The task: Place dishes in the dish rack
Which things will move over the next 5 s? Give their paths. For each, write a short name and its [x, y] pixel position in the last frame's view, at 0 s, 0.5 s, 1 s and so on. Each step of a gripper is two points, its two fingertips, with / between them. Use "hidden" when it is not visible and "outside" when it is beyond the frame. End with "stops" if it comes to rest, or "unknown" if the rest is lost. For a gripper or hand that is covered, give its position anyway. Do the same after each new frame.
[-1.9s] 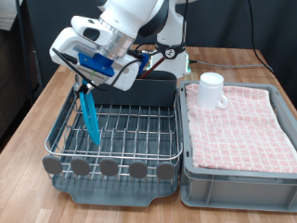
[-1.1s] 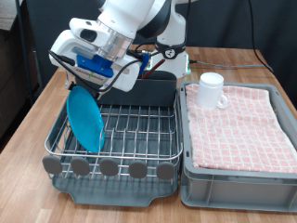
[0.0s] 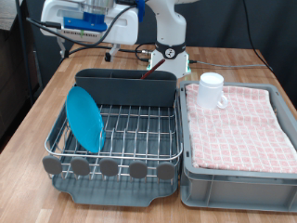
gripper: [68, 59]/[104, 62] [70, 39]/[108, 42] [89, 41]/[125, 43] [135, 48]/[169, 49] [174, 53]/[206, 53] [192, 53]/[221, 52] [201, 51]/[228, 48] [213, 48]/[239, 44] [219, 45]/[243, 41] [223, 47]/[244, 42] [223, 58]/[243, 52]

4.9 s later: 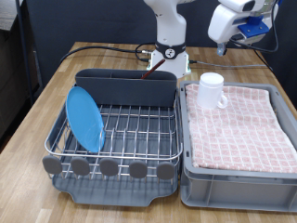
white mug: [211, 91] [211, 91] [211, 91] [211, 91] [211, 91] [211, 91] [211, 91] [210, 92] [210, 91] [214, 81] [215, 70]
gripper: [222, 54]/[243, 49] [228, 71]/[247, 64] [229, 86]/[247, 78] [226, 94]/[243, 85] [222, 99]/[239, 89] [219, 102]/[236, 92] [217, 103]/[232, 94] [222, 101]/[226, 98] [223, 100]/[224, 99] [227, 91]/[229, 90] [228, 75]/[230, 74]

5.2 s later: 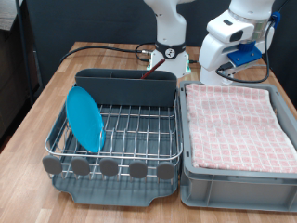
white mug: [215, 66] [207, 75] [202, 85] [196, 95] [192, 105] [188, 115] [184, 127] [179, 140] [174, 154] [171, 163] [168, 173]
gripper: [227, 75]/[229, 74] [219, 83]/[221, 82] [211, 93]/[214, 93] [207, 100]/[210, 100] [195, 109]/[198, 109] [195, 119]/[198, 119] [190, 131]/[194, 131] [184, 146]/[188, 146] [180, 160]/[183, 160] [176, 168]/[180, 168] [172, 174]/[176, 174]

